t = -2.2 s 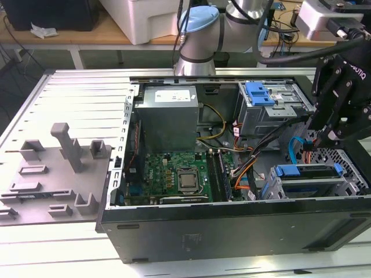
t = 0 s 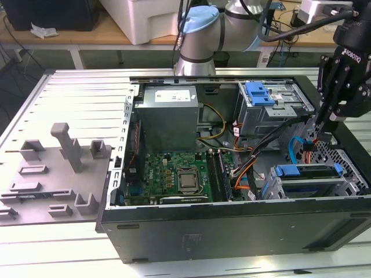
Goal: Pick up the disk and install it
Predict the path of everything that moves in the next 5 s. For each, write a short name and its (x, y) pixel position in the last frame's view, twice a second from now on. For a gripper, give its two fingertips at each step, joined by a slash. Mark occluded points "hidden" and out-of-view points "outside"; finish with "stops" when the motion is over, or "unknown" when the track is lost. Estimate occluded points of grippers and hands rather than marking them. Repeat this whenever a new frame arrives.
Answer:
gripper: (323, 123)/(327, 129) (321, 119)/(326, 125) (324, 116)/(329, 122) (322, 116)/(327, 121) (320, 116)/(325, 121) (320, 114)/(326, 121) (320, 116)/(326, 123) (321, 119)/(326, 125) (320, 121)/(325, 127) (320, 125)/(325, 131) (320, 127)/(326, 133)

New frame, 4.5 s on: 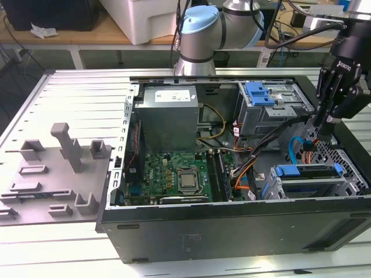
gripper: (320, 125)/(325, 131) (320, 127)/(326, 133) (322, 131)/(328, 137) (319, 129)/(324, 134) (321, 130)/(326, 135) (320, 130)/(326, 134) (321, 130)/(327, 135) (321, 130)/(327, 135) stops

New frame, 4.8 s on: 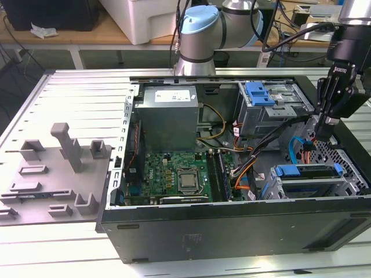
black SATA power connector: (322, 136) (322, 136) (321, 136) (320, 136) (319, 137) (318, 137) (317, 137) (317, 139) (318, 141) stops
gripper: (323, 132)/(325, 134) (323, 132)/(325, 134) (322, 132)/(324, 134) (321, 132)/(323, 134) (321, 133)/(322, 134) (319, 133)/(320, 134) (317, 133)/(319, 134) (319, 135)/(320, 137) (318, 137)/(320, 138) stops

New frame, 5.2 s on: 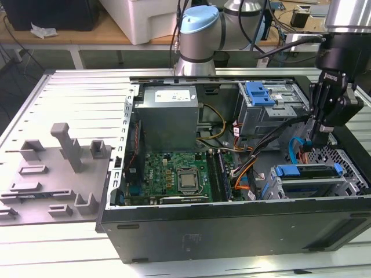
black SATA power connector: (318, 143) (318, 144) (318, 145) (318, 146) (318, 146) (318, 147) (318, 152) (319, 153) stops
gripper: (318, 139)/(320, 141) (318, 140)/(320, 141) (318, 141)/(320, 142) (318, 142)/(319, 143) (317, 141)/(319, 143) (318, 144)/(320, 146) (319, 148)/(321, 150) stops

